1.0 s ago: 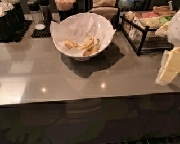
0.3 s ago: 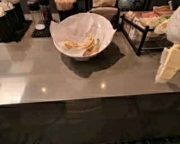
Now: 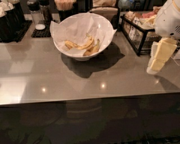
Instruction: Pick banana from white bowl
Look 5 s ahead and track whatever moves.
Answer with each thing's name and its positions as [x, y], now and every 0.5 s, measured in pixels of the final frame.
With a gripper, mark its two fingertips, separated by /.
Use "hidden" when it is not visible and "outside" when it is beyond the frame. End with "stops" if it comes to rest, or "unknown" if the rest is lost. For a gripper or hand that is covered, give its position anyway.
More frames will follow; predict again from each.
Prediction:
robot gripper: [151, 72]/[142, 26] [132, 59]/[118, 21] [115, 55]/[99, 21] [104, 54]/[87, 22] [100, 54]/[84, 22] [96, 52]/[82, 23] [93, 50]/[81, 25] [92, 50]/[79, 23] [88, 49]/[76, 24] [87, 49]/[75, 26] [87, 50]/[73, 28]

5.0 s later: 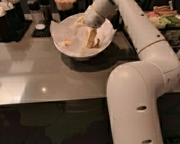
spotted yellow banana: [88, 44] [88, 44] [88, 44] [88, 44] [88, 44] [86, 45] [83, 46] [81, 46] [79, 46] [79, 42] [79, 37]
robot gripper: [87, 50]/[73, 28] [88, 44]/[75, 22] [90, 39]/[77, 16] [88, 43]/[76, 20] [85, 50]/[75, 28] [85, 53]/[75, 35] [85, 55]/[75, 41] [82, 54]/[74, 42] [79, 52]/[73, 44] [82, 47]/[77, 41] [83, 43]/[80, 35]

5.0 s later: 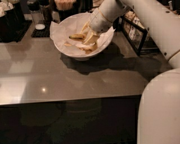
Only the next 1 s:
spotted yellow banana: [79, 37] [84, 34] [88, 32]
robot gripper: [83, 43]/[80, 35] [87, 41]/[86, 31] [90, 40]/[90, 28]

